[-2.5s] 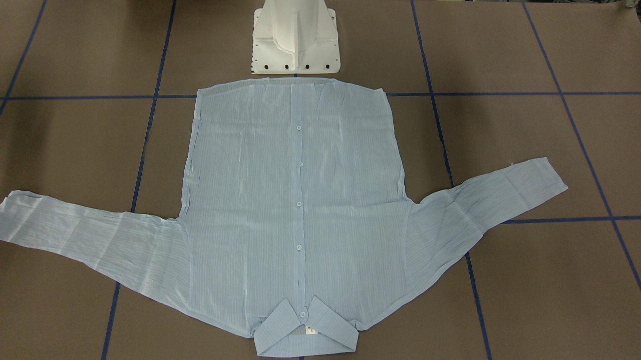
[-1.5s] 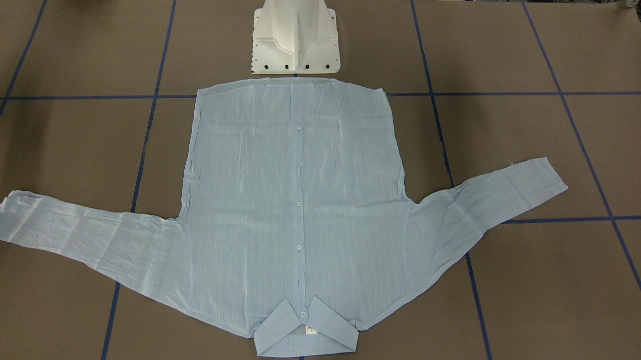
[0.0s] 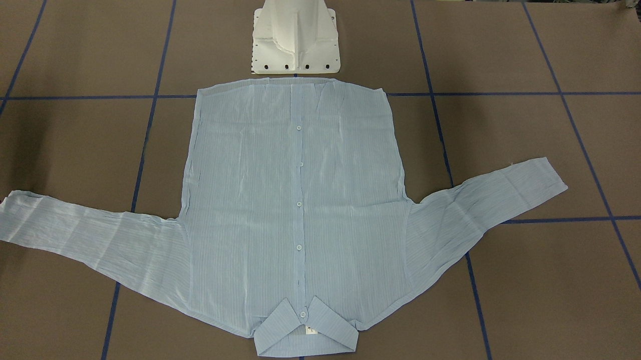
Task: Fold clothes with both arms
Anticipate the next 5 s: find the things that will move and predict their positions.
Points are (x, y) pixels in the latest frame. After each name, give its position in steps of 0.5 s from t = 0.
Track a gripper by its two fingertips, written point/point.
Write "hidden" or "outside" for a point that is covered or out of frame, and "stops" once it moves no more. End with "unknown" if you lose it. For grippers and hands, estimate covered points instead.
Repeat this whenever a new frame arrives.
light blue button-up shirt: (290, 214) (290, 214) (290, 214) (290, 214) (290, 214) (290, 214) (291, 214) (292, 214) (297, 214) (303, 214) (310, 214)
robot's right gripper: outside outside (6, 207)/outside (24, 205)/outside (25, 205)/(0, 198) (23, 204)/(4, 199) (17, 203)/(16, 203) (32, 209)/(31, 209) (100, 224)/(100, 223) (202, 230)/(202, 229) (286, 228)/(285, 227)

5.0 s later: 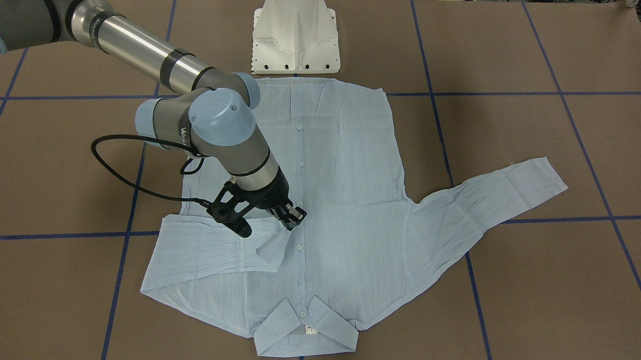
robot's left gripper: outside outside outside outside outside (629, 144)/(594, 135) (587, 153)/(557, 148) (565, 158)/(539, 156) (554, 160)/(532, 159) stops
robot's right gripper: (291, 227)/(290, 227) (323, 222)/(322, 222) (329, 222)/(327, 221) (339, 220)/(330, 215) (321, 218)/(296, 203) (240, 219)/(214, 199) (193, 216)/(167, 198) (188, 216)/(162, 198) stops

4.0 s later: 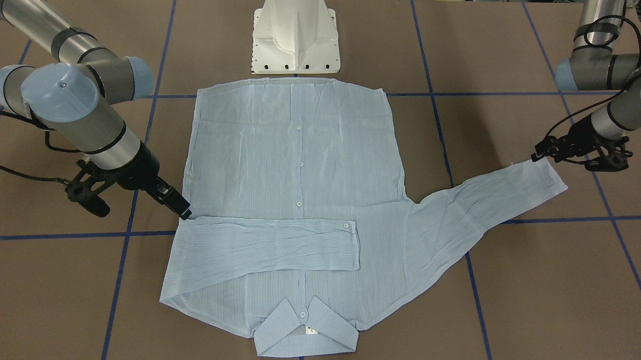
light blue button-up shirt: (314, 214) (314, 214) (314, 214) (314, 214) (312, 214) (308, 214) (301, 214) (295, 214) stops
robot's left gripper: (555, 160)/(532, 159) (552, 161)/(533, 160) (550, 161)/(535, 161) (541, 161)/(541, 161) (523, 166)/(522, 166) (462, 188)/(462, 188) (352, 184)/(352, 184) (256, 171)/(255, 171) (243, 172)/(231, 174) (251, 150)/(215, 151) (309, 115)/(278, 109)
robot's right gripper: (188, 216)/(162, 199) (187, 217)/(161, 199) (188, 216)/(162, 198) (188, 216)/(162, 198) (183, 216)/(158, 198) (145, 211)/(120, 194) (96, 206)/(68, 191) (80, 205)/(52, 190) (79, 204)/(52, 189) (95, 200)/(67, 185) (172, 159)/(146, 147)

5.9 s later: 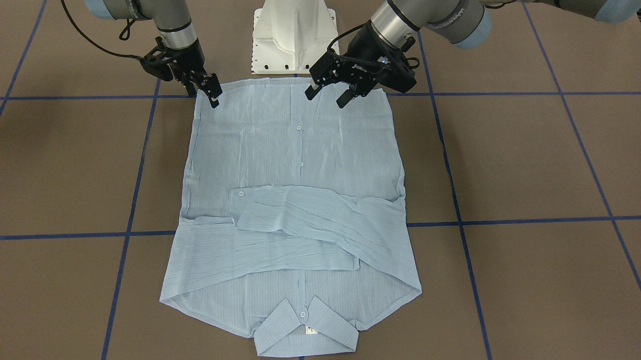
robot's left gripper: (337, 107)/(308, 98) (337, 102)/(308, 92) (340, 101)/(311, 92) (343, 100)/(315, 90) (345, 99)/(317, 90) (350, 95)/(323, 90) (362, 82)/(335, 85) (387, 81)/(364, 88) (388, 83)/(373, 89) stops
robot's right gripper: (215, 108)/(195, 98) (213, 99)/(194, 88) (208, 99)/(193, 90) (207, 98)/(195, 91) (204, 96)/(200, 93) (203, 91)/(203, 91) (204, 87)/(204, 87) (204, 87)/(204, 87) (202, 87)/(202, 87) (195, 88)/(195, 88) (189, 87)/(189, 87)

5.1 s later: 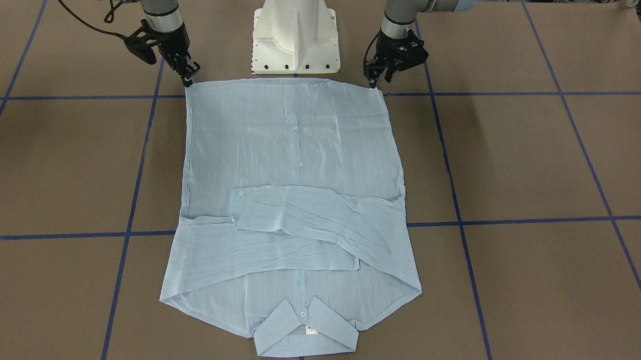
light blue button-up shirt: (291, 213) (291, 213) (291, 213) (291, 213) (291, 212) (290, 206) (290, 207) (290, 217) (290, 228) (291, 235) (291, 240)
robot's left gripper: (386, 83)/(372, 88) (385, 84)/(371, 90) (382, 88)/(369, 93) (377, 93)/(368, 96) (372, 93)/(371, 93) (364, 71)/(364, 71) (365, 52)/(365, 52) (369, 71)/(369, 71) (379, 116)/(379, 116) (389, 164)/(389, 164) (395, 200)/(395, 200)
robot's right gripper: (189, 87)/(189, 87) (188, 87)/(188, 87) (188, 87)/(188, 87) (188, 87)/(188, 87) (188, 87)/(188, 87) (188, 80)/(188, 80) (179, 77)/(179, 77) (179, 96)/(179, 96) (160, 131)/(160, 131) (158, 173)/(158, 173) (163, 218)/(163, 218)

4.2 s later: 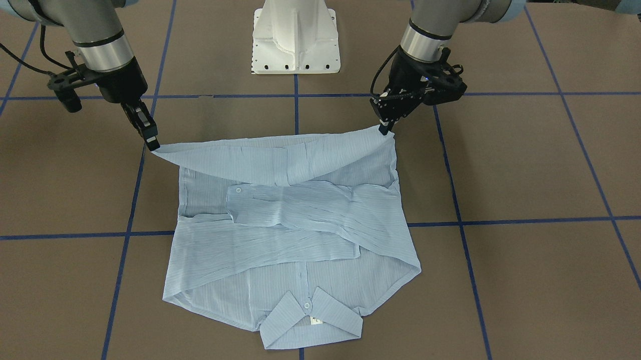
light blue button-up shirt: (290, 233) (291, 237) (291, 242) (291, 246) (291, 248) stops
robot's left gripper: (384, 133)/(383, 133) (390, 185)/(390, 186) (399, 213)/(399, 213) (407, 235)/(406, 235) (405, 246)/(404, 246) (407, 261)/(407, 261) (413, 267)/(413, 267) (425, 269)/(413, 273) (437, 273)/(419, 278) stops
robot's right gripper: (156, 148)/(156, 148) (160, 193)/(160, 193) (161, 236)/(161, 236) (158, 269)/(158, 269) (161, 280)/(161, 280) (159, 283)/(159, 283) (160, 283)/(160, 283) (174, 289)/(160, 267) (183, 225)/(166, 201) (187, 199)/(171, 178) (186, 198)/(175, 182)

